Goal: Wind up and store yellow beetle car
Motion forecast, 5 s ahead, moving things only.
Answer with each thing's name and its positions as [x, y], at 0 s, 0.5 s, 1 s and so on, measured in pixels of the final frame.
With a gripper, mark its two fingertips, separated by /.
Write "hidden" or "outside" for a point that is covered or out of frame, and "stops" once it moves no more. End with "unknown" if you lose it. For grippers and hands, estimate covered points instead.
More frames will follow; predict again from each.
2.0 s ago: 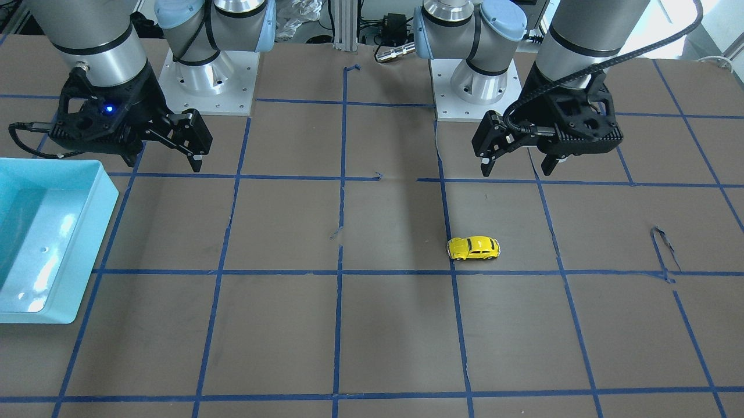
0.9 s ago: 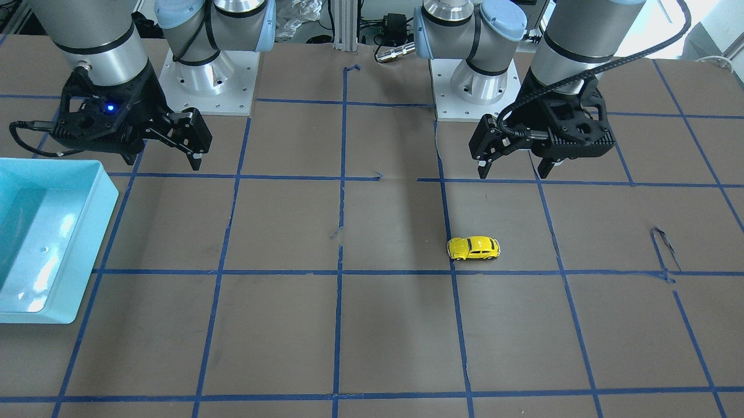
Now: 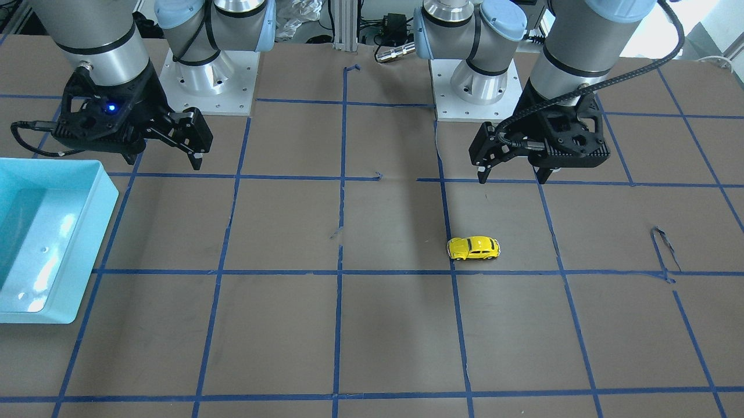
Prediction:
robot's left gripper: [537, 178]/[483, 178] [537, 179]/[484, 179] [536, 181]/[483, 180] [536, 181]/[482, 181] [536, 182]/[483, 181] [535, 184]/[481, 180] [526, 196]/[476, 177] [505, 231]/[475, 200] [484, 254]/[469, 223] [478, 262]/[470, 234] [477, 264]/[470, 238]

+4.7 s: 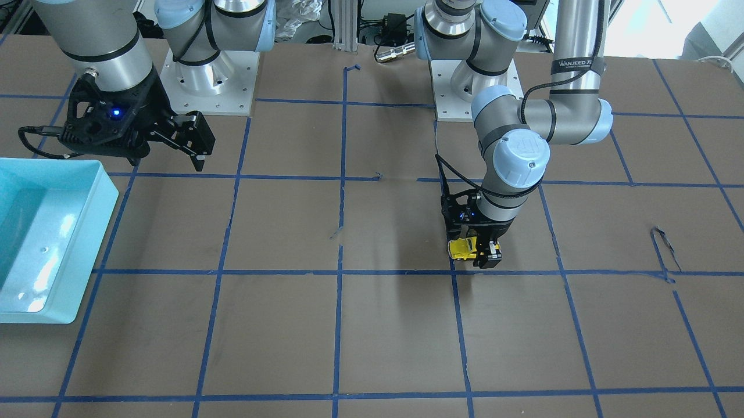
yellow beetle toy car: [473, 248] [474, 249] [476, 253] [484, 255] [494, 256] [504, 256] [508, 256] [510, 255] [513, 254] [522, 251] [495, 253]
robot's left gripper: [478, 263]/[471, 237] [477, 264]/[470, 239] [476, 263]/[471, 241] [476, 262]/[472, 245] [486, 264]/[481, 246] [503, 264]/[498, 246] [510, 262]/[505, 246] [512, 261]/[507, 245] [512, 261]/[507, 244] [521, 258]/[516, 242] [527, 259]/[520, 238]

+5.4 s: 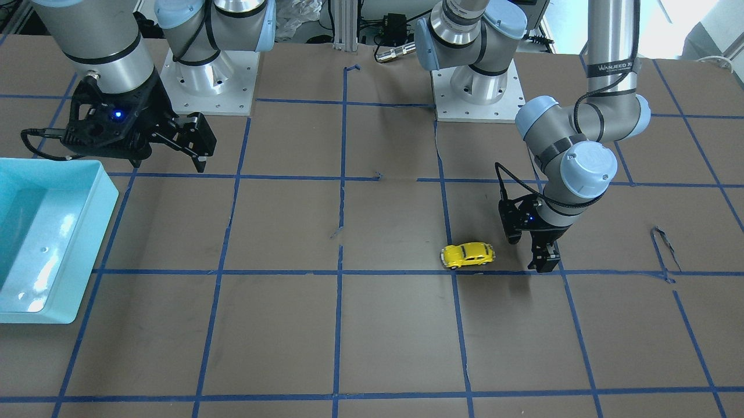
yellow beetle toy car: [467, 255] [345, 269] [223, 283] [118, 295] [114, 296] stops
robot's left gripper: [532, 265]/[521, 230] [533, 265]/[521, 230] [532, 267]/[514, 231] [535, 256]/[498, 221] [542, 230]/[491, 210] [555, 191]/[500, 188] [569, 176]/[515, 182] stops
robot's right gripper: [201, 167]/[143, 163] [202, 167]/[144, 163] [200, 167]/[142, 162] [199, 166]/[141, 162] [200, 167]/[141, 165] [188, 192]/[128, 208] [141, 210]/[96, 247] [117, 246]/[88, 290] [118, 268]/[95, 312] [122, 271]/[105, 315] [124, 272]/[110, 314]

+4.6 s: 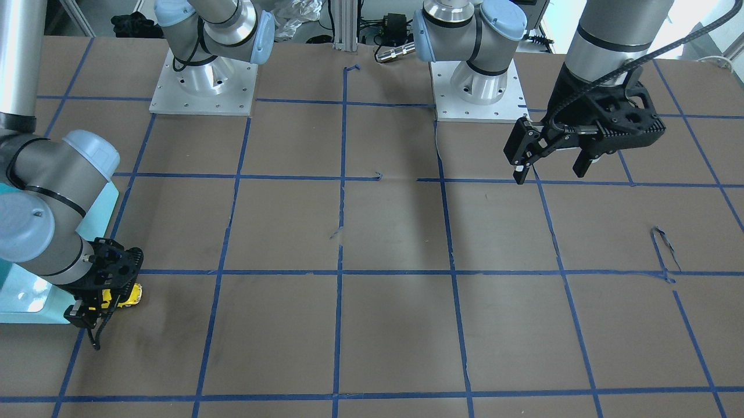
yellow beetle toy car: [112, 296] [112, 296] [113, 297] [120, 300] [77, 269] [33, 236] [25, 229] [32, 235] [41, 243] stops
robot's right gripper: [123, 271]/[106, 315] [125, 272]/[111, 314] [124, 283]/[116, 305] [130, 287]/[122, 310] [96, 264]/[87, 288] [34, 220]/[25, 245] [26, 214]/[18, 236] [37, 225]/[30, 245] [34, 220]/[19, 253] [22, 195]/outside [74, 188]/[16, 205]

